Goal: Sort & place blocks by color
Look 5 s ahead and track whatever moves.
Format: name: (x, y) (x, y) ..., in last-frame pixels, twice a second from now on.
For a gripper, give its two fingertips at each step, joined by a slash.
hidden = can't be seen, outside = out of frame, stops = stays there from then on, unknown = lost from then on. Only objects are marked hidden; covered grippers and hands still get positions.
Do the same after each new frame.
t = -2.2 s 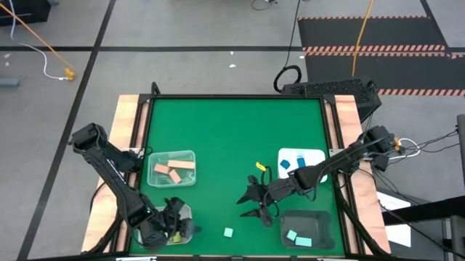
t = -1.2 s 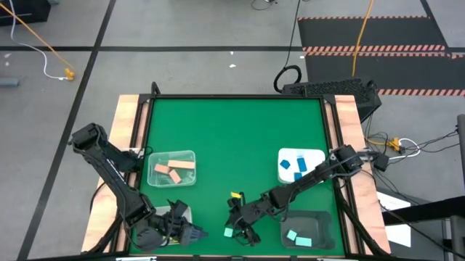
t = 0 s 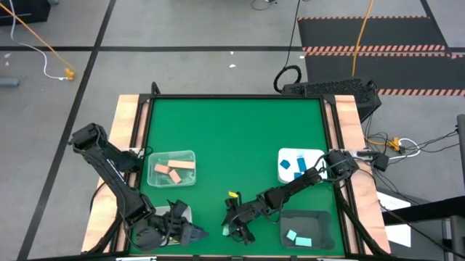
mint green cube: (227, 231) (229, 232) (231, 233) (231, 233) (231, 233) (231, 233) (231, 233) (237, 217) (266, 207) (302, 223) (300, 228)
robot's left gripper: (204, 231)/(208, 236) (204, 231)/(208, 236) (204, 231)/(208, 236) (204, 231)/(208, 236) (207, 226)/(212, 231) (207, 227)/(212, 231) (207, 227)/(212, 231) (209, 223)/(214, 228) (218, 207)/(224, 211) (226, 187)/(233, 190) (229, 177)/(236, 179)
robot's right gripper: (226, 237)/(222, 227) (229, 238)/(225, 228) (227, 239)/(223, 228) (235, 237)/(228, 228) (236, 237)/(228, 228) (234, 239)/(226, 230) (232, 237)/(228, 232) (234, 223)/(231, 217) (268, 211)/(267, 205) (304, 228)/(303, 222) (311, 235)/(309, 226)

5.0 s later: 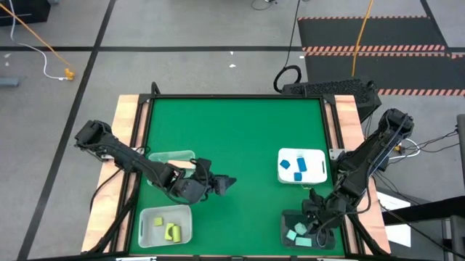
robot's left gripper: (229, 177)/(236, 179) (234, 172)/(240, 183) (221, 140)/(227, 156) (182, 112)/(189, 125) (168, 115)/(174, 128) (181, 122)/(186, 133) (185, 124)/(189, 135) (185, 128)/(189, 138) stops
robot's right gripper: (311, 235)/(309, 226) (322, 227)/(318, 214) (304, 193)/(302, 180) (288, 161)/(292, 149) (278, 144)/(284, 134) (277, 140)/(282, 130) (278, 139)/(284, 130) (278, 141)/(283, 132) (280, 144)/(285, 134) stops

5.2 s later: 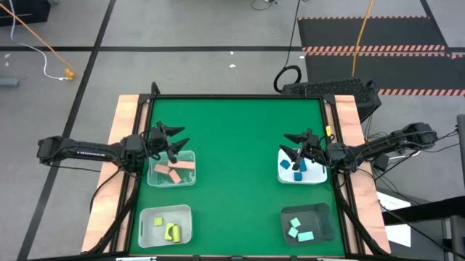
robot's left gripper: (185, 128)/(189, 139) (178, 123)/(181, 133) (172, 117)/(176, 127) (163, 107)/(168, 115) (151, 98)/(158, 104) stops
robot's right gripper: (281, 146)/(285, 137) (285, 142)/(288, 133) (290, 139)/(293, 130) (290, 140)/(293, 131) (298, 127)/(302, 120) (301, 119)/(307, 113) stops

